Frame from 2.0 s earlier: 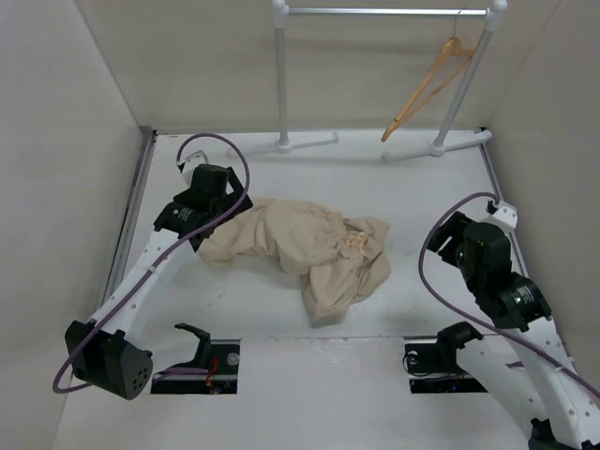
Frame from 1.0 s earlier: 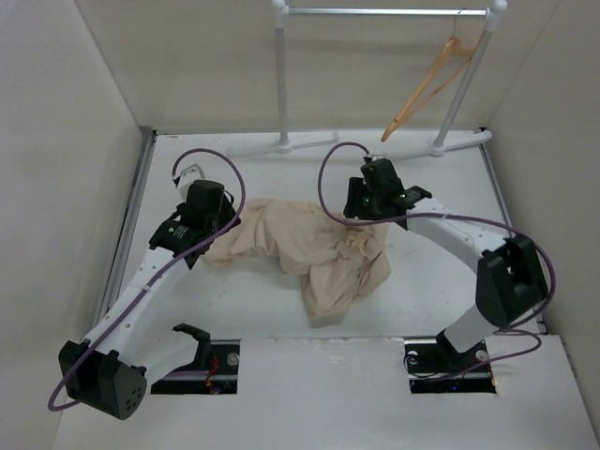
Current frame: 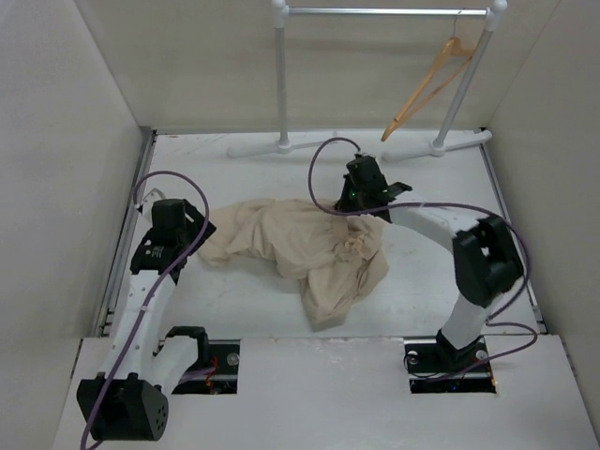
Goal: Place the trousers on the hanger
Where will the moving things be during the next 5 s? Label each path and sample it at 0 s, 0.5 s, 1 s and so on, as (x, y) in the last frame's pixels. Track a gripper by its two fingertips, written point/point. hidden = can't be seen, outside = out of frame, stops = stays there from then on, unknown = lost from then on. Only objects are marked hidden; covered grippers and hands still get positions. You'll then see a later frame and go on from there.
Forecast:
beige trousers: (306, 249) (330, 234) (330, 232) (297, 216) (313, 260) (316, 225) (336, 241) (343, 206) stops
robot's left gripper: (191, 243)/(209, 225) (201, 239)/(217, 223) (215, 217)/(217, 216) (68, 113)/(69, 110) (113, 174)/(114, 171) (114, 177)/(114, 174) (83, 168)/(84, 165) (154, 178)/(164, 162) (170, 180)/(177, 167) (173, 184)/(178, 171) (178, 165)/(179, 163)
robot's right gripper: (339, 206)/(339, 206) (412, 190)/(412, 190) (412, 204)/(412, 204) (523, 185)/(523, 185) (445, 189)/(446, 189) (454, 183)/(454, 183) (526, 175)/(526, 175) (447, 161)/(447, 161) (441, 157)/(441, 157) (437, 163)/(437, 163) (442, 185)/(442, 185)

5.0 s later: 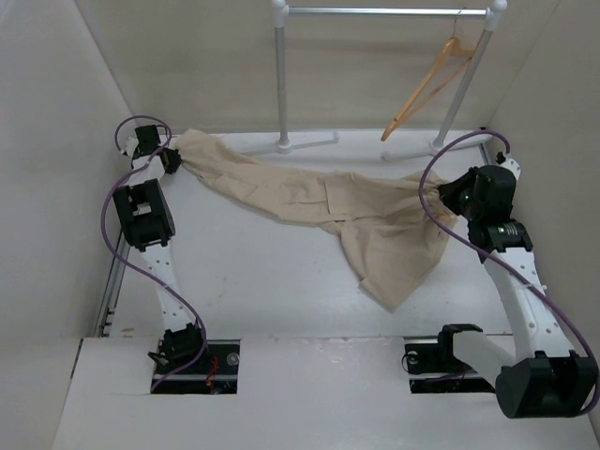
beige trousers: (340, 207) (328, 216) (345, 234) (330, 223) (330, 199) (326, 194) (326, 194) (321, 191) (308, 185) stops
robot's left gripper: (178, 164)/(179, 162) (124, 152)/(124, 151) (95, 187)/(95, 185) (130, 185)/(131, 183) (164, 163)/(171, 149) (298, 227)/(304, 224) (311, 250)/(317, 247) (323, 252)/(331, 249) (371, 246)/(389, 243) (407, 238)/(424, 234) (404, 228)/(415, 223)
robot's right gripper: (443, 187)/(443, 187) (459, 180)/(459, 180) (518, 182)/(518, 182) (460, 172)/(460, 172) (443, 138)/(455, 155) (404, 224)/(412, 230) (397, 276)/(413, 292) (391, 235)/(391, 235) (383, 177)/(383, 177) (389, 167)/(389, 167) (390, 166)/(390, 166)

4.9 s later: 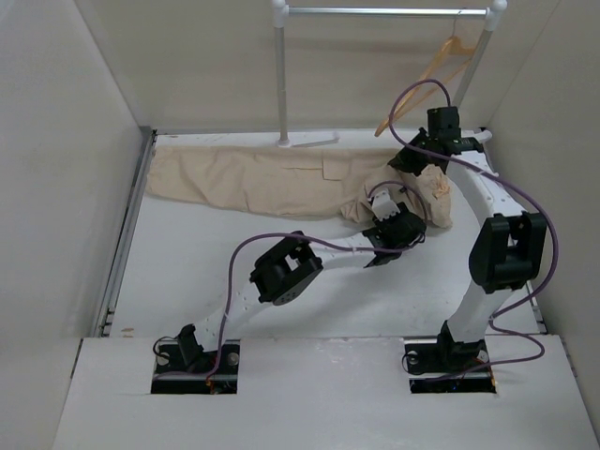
beige trousers: (307, 184) (307, 184) (303, 184) (295, 190) (291, 193) (291, 194) (290, 193) (295, 190) (293, 193) (292, 194) (275, 195)
robot's left gripper: (402, 227)/(414, 222) (409, 222)/(421, 216) (393, 220)/(394, 219) (379, 214)/(381, 214) (366, 216)/(368, 215) (363, 222)/(364, 221) (357, 222)/(358, 222) (355, 173)/(358, 172) (323, 253)/(335, 254) (327, 247)/(331, 246) (171, 215)/(172, 213)
robot's right gripper: (390, 163)/(390, 163) (390, 170)/(390, 170) (391, 166)/(391, 166) (392, 173)/(408, 192) (399, 248)/(411, 262) (372, 262)/(387, 276) (388, 254)/(388, 254) (430, 180)/(430, 180) (429, 176)/(429, 176) (427, 181)/(427, 181) (433, 188)/(433, 188)

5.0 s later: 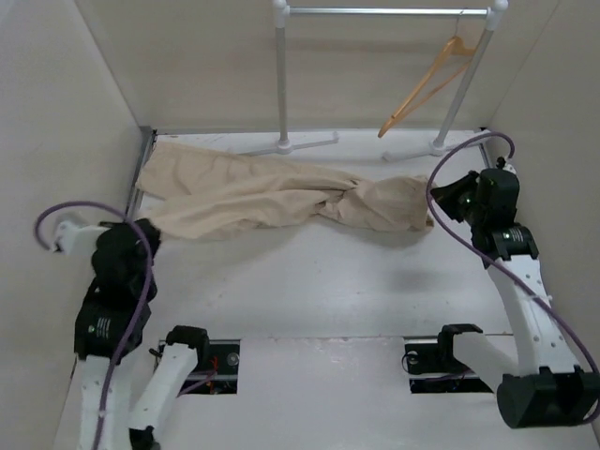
beige trousers: (274, 195) (273, 213) (275, 215) (273, 214) (273, 214) (271, 213) (267, 211) (270, 220) (276, 233) (279, 242) (278, 239)
robot's left gripper: (150, 219)/(151, 217) (99, 227)/(103, 219) (184, 214)/(197, 202) (189, 214)/(201, 203) (152, 226)/(161, 213) (163, 217)/(165, 215) (115, 192)/(115, 191) (109, 246)/(108, 244) (130, 203)/(130, 194) (177, 203)/(179, 193) (194, 218)/(199, 209)
robot's right gripper: (433, 190)/(433, 190) (424, 270)/(424, 270) (425, 278)/(425, 278) (429, 248)/(429, 248) (429, 249)/(429, 249) (435, 227)/(435, 227) (433, 237)/(433, 237) (435, 266)/(457, 285) (421, 245)/(436, 258) (419, 244)/(419, 244) (458, 169)/(459, 169)

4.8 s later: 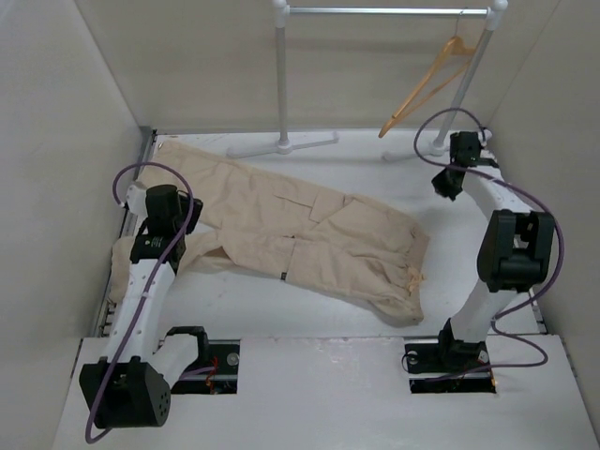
beige trousers: (278, 239) (278, 239) (277, 235) (295, 218) (313, 203) (313, 203) (313, 202) (313, 203) (315, 201) stops
robot's left gripper: (193, 209)/(197, 201) (208, 221)/(214, 212) (234, 234)/(243, 226) (223, 238)/(233, 229) (184, 257)/(196, 244) (199, 306)/(205, 292) (179, 204)/(180, 202) (187, 272)/(190, 257) (191, 285)/(191, 282) (181, 156)/(181, 154) (166, 253)/(166, 251)
robot's right gripper: (440, 193)/(440, 193) (436, 204)/(447, 215) (424, 245)/(425, 246) (462, 167)/(467, 174) (421, 210)/(422, 211) (401, 228)/(412, 239) (400, 228)/(412, 238) (397, 232)/(410, 244) (386, 237)/(401, 248) (386, 233)/(400, 244) (404, 230)/(416, 242)

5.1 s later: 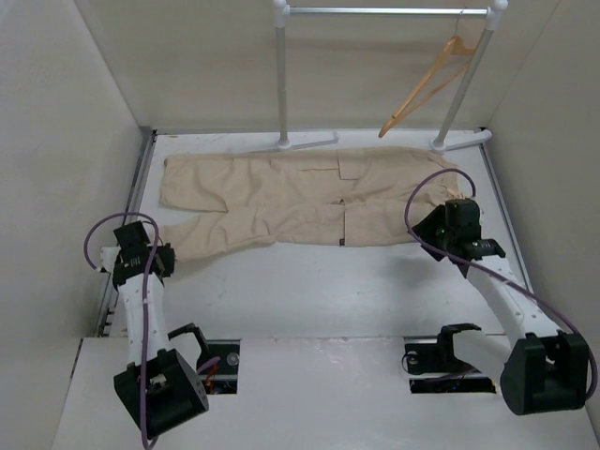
beige trousers: (314, 200) (315, 199) (319, 203) (322, 208) (315, 225) (312, 236) (312, 236) (312, 236) (308, 232) (304, 226) (302, 226)
robot's left gripper: (172, 258)/(172, 256) (181, 234)/(181, 232) (186, 238)/(186, 236) (162, 224)/(163, 222) (151, 278)/(153, 274) (148, 262)/(160, 247) (158, 289)/(165, 272) (147, 286)/(149, 273) (128, 205)/(129, 202) (162, 232)/(174, 217) (214, 263)/(221, 257)
robot's right gripper: (410, 231)/(421, 244) (415, 236)/(422, 244) (423, 236)/(423, 236) (450, 261)/(450, 261) (423, 276)/(423, 276) (419, 269)/(437, 282) (397, 269)/(403, 273) (385, 279)/(392, 283) (393, 267)/(407, 278) (436, 226)/(448, 243) (451, 220)/(457, 229)

